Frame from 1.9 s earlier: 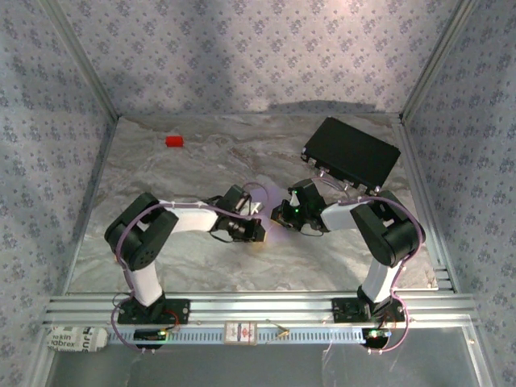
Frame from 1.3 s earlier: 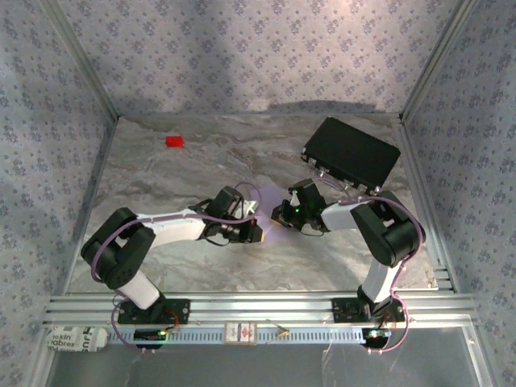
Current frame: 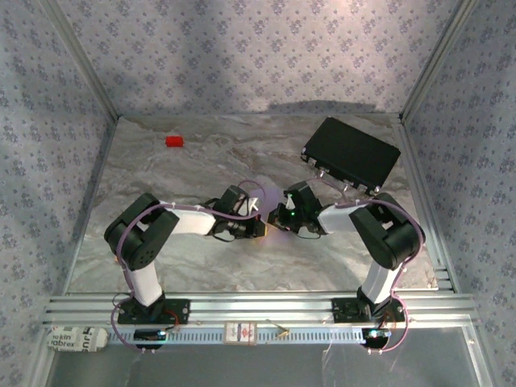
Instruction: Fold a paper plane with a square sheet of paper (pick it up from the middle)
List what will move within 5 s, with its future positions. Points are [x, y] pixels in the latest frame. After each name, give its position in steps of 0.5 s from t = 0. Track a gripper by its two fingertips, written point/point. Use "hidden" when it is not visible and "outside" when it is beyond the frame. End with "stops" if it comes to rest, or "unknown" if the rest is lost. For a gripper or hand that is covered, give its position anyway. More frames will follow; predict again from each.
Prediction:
robot's left gripper: [265, 234]/[265, 234] [265, 234]/[265, 234] [265, 234]/[265, 234] [265, 234]/[265, 234] [274, 225]/[274, 225] [270, 233]/[270, 233] [263, 243]/[263, 243] [261, 231]/[261, 231] [266, 216]/[266, 216] [261, 226]/[261, 226] [261, 228]/[261, 228]
robot's right gripper: [269, 221]/[269, 221] [277, 214]/[277, 214] [278, 208]/[278, 208] [275, 217]/[275, 217] [275, 217]/[275, 217] [275, 217]/[276, 217] [276, 217]/[276, 217] [276, 213]/[278, 214] [285, 219]/[290, 221] [284, 228]/[290, 231] [285, 229]/[290, 232]

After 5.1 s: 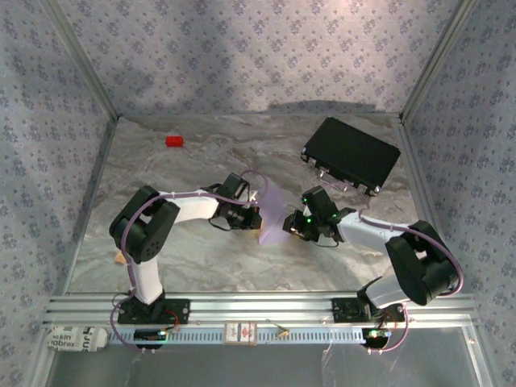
purple paper sheet: [272, 213] [272, 213] [272, 213] [272, 212] [272, 211] [272, 212] [272, 212] [272, 212] [277, 211] [297, 204] hidden
robot's left gripper: [261, 228]/[261, 228] [261, 228]/[261, 228] [261, 227]/[261, 227] [262, 227]/[262, 227] [262, 227]/[262, 227] [262, 227]/[262, 227] [262, 227]/[262, 227] [261, 227]/[263, 226] [253, 210]/[261, 210] [229, 202]/[242, 201] [203, 202]/[217, 198]
robot's right gripper: [285, 228]/[290, 231] [283, 229]/[290, 233] [281, 232]/[288, 235] [275, 227]/[283, 230] [273, 215]/[280, 220] [273, 210]/[280, 214] [277, 210]/[280, 212] [279, 211]/[279, 211] [287, 207]/[287, 207] [300, 197]/[301, 197] [304, 197]/[305, 196]

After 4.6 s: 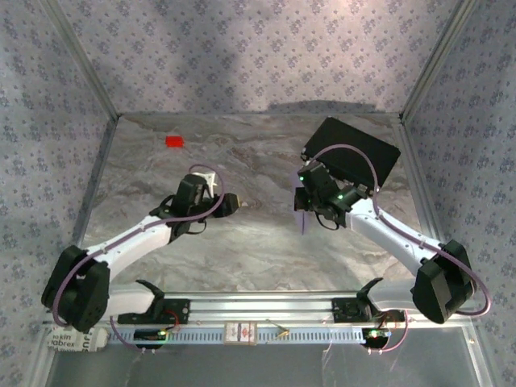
purple paper sheet: [301, 202] hidden [275, 215] [269, 219] [269, 219] [269, 219] [269, 219] [269, 219] [270, 218] [270, 217] [266, 214]
robot's left gripper: [224, 202]/[237, 201] [198, 203]/[211, 198] [183, 205]/[196, 198] [196, 211]/[205, 206] [228, 211]/[234, 207] [248, 215]/[253, 212] [253, 221]/[258, 218] [254, 222]/[258, 219] [255, 221]/[260, 219] [258, 218]/[260, 217] [256, 214]/[256, 214]
robot's right gripper: [303, 196]/[303, 196] [298, 199]/[298, 199] [260, 215]/[264, 213] [277, 208]/[282, 209] [276, 221]/[277, 222] [276, 221]/[277, 222] [276, 221]/[277, 222] [276, 221]/[277, 222] [276, 221]/[277, 222] [276, 221]/[277, 221] [273, 213]/[282, 215]

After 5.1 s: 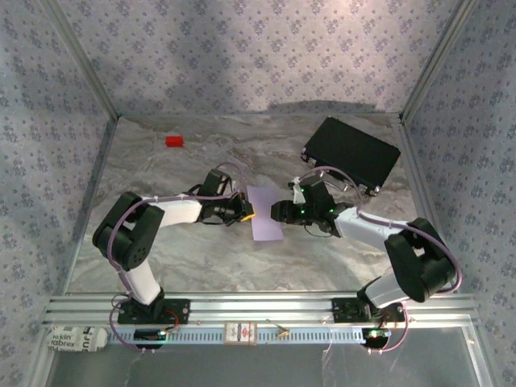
purple paper sheet: [265, 214] [264, 214] [264, 214] [264, 214] [264, 214] [264, 214] [262, 214] [261, 216] [260, 219] [259, 222] [259, 223]
robot's left gripper: [254, 214]/[254, 214] [253, 214]/[253, 214] [254, 213]/[254, 213] [254, 213]/[254, 213] [253, 214]/[253, 214] [253, 214]/[253, 214] [249, 215]/[255, 210] [238, 209]/[246, 203] [245, 203]/[249, 201] [255, 204]/[257, 203] [254, 211]/[256, 210]
robot's right gripper: [271, 213]/[280, 214] [251, 243]/[261, 230] [255, 244]/[263, 230] [257, 238]/[263, 230] [258, 235]/[261, 230] [259, 233]/[261, 231] [260, 233]/[260, 233] [260, 232]/[260, 232] [253, 234]/[253, 234] [254, 234]/[254, 234] [257, 237]/[257, 237]

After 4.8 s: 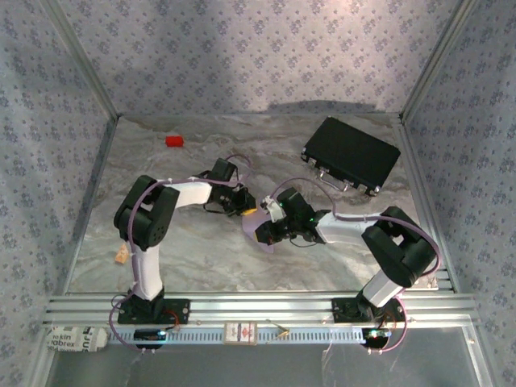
robot's left gripper: [254, 210]/[256, 209] [254, 211]/[256, 210] [255, 211]/[257, 210] [255, 211]/[257, 210] [255, 211]/[257, 210] [255, 211]/[257, 210] [255, 211]/[257, 210] [255, 211]/[257, 210] [254, 207]/[259, 204] [253, 198]/[255, 197] [258, 220]/[258, 220]
robot's right gripper: [255, 236]/[255, 236] [262, 233]/[262, 233] [267, 227]/[267, 227] stops

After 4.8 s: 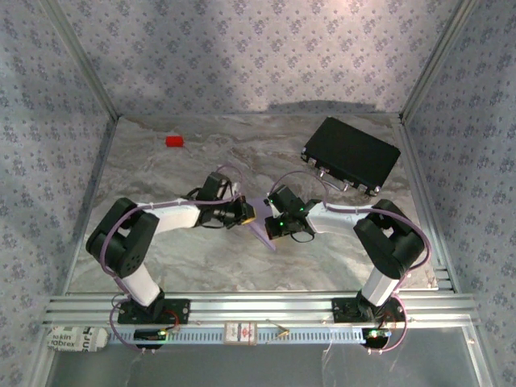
robot's left gripper: [255, 216]/[255, 216] [260, 223]/[260, 223] [259, 227]/[259, 227] [258, 230]/[258, 230] stops
robot's right gripper: [270, 230]/[270, 230] [270, 230]/[270, 230] [270, 230]/[270, 230] [270, 230]/[270, 230] [267, 228]/[273, 227] [263, 225]/[265, 225] [256, 238]/[256, 238] [259, 241]/[259, 240] [260, 242]/[261, 242] [264, 244]/[264, 244] [271, 251]/[272, 251]

